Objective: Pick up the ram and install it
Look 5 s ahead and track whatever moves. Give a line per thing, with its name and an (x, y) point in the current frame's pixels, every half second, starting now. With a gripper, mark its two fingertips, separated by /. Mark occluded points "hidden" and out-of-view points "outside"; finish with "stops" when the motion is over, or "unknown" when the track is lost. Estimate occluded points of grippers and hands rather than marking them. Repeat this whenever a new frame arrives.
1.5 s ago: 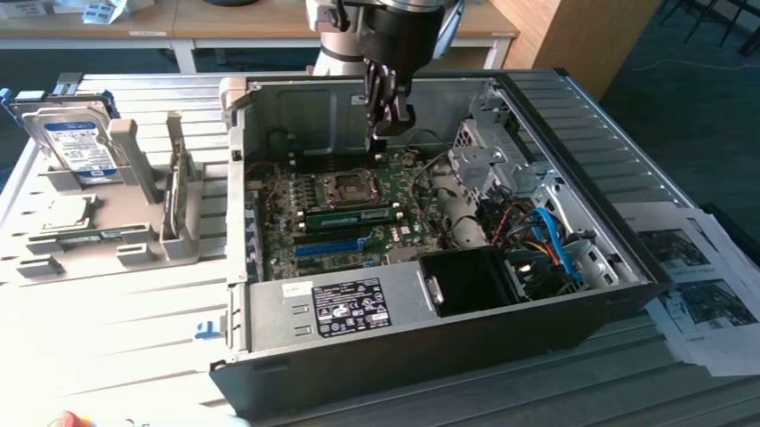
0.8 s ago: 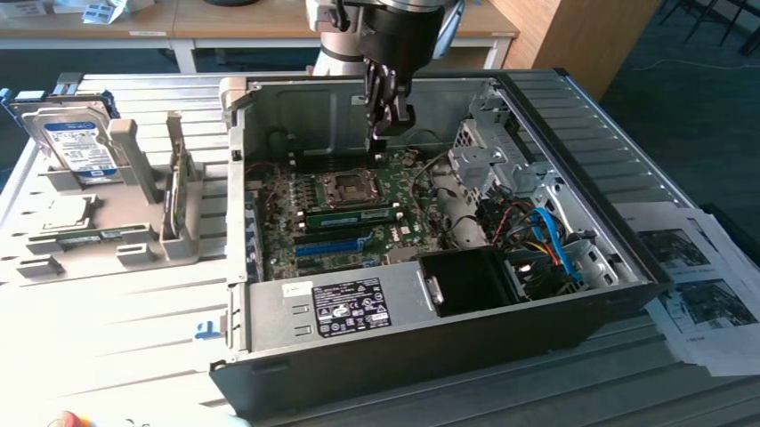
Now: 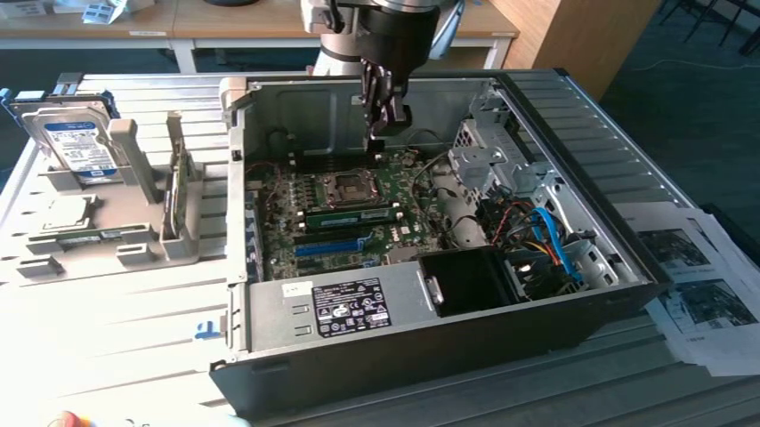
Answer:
black robot gripper: (369, 157)/(368, 153) (371, 156)/(370, 153) (372, 156)/(371, 152) (374, 155)/(373, 152) (378, 155)/(376, 152) (382, 155)/(381, 151) (387, 154)/(385, 151) (388, 156)/(387, 153) (387, 160)/(386, 157) (386, 163)/(385, 160) (385, 166)/(384, 162)

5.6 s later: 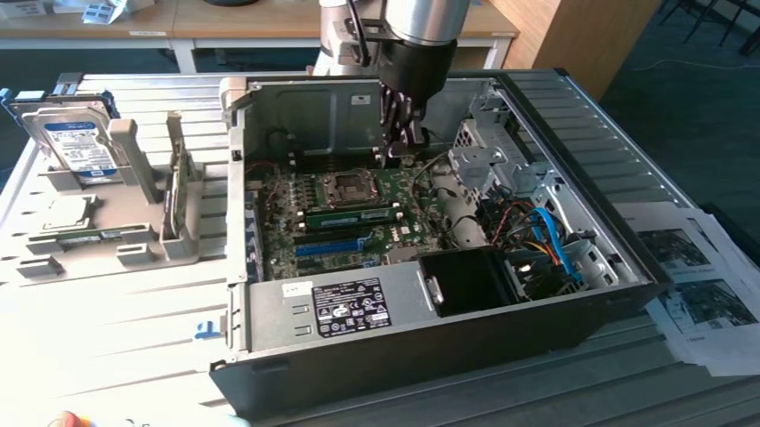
black robot gripper: (385, 168)/(384, 165) (386, 168)/(385, 165) (389, 168)/(387, 165) (390, 168)/(389, 165) (390, 170)/(389, 166) (390, 172)/(389, 168) (389, 174)/(388, 170) (389, 176)/(388, 173) (388, 179)/(387, 176) stops

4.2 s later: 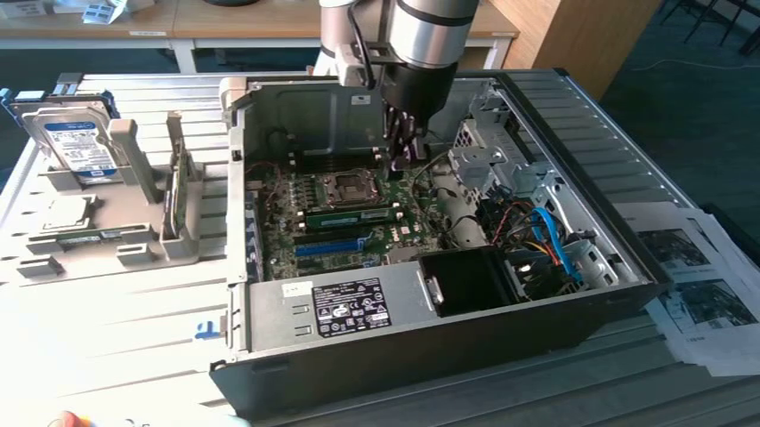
black robot gripper: (388, 180)/(387, 177) (388, 183)/(387, 180) (388, 186)/(387, 183) (388, 189)/(387, 186) (388, 192)/(387, 188) (388, 194)/(387, 191) (388, 197)/(386, 193) (387, 199)/(386, 196) (388, 200)/(387, 197) stops

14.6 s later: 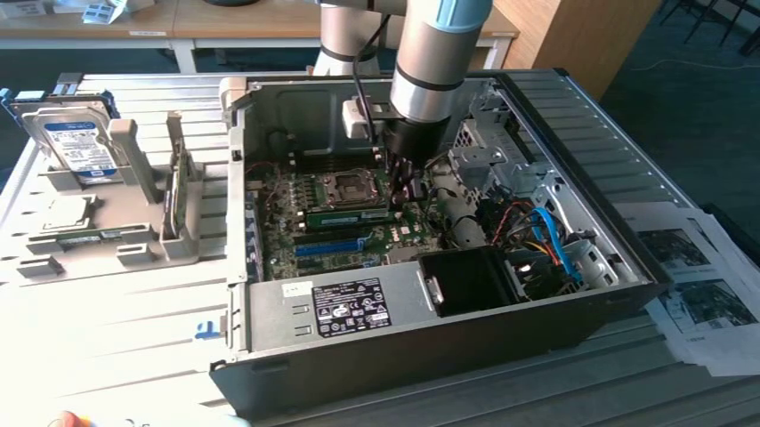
black robot gripper: (391, 212)/(389, 209) (391, 211)/(390, 208) (391, 210)/(390, 207) (391, 209)/(390, 206) (392, 208)/(391, 204) (392, 206)/(391, 203) (390, 206)/(389, 203) (385, 206)/(383, 203) (376, 206)/(375, 203) (368, 206)/(367, 203) (362, 207)/(361, 204)

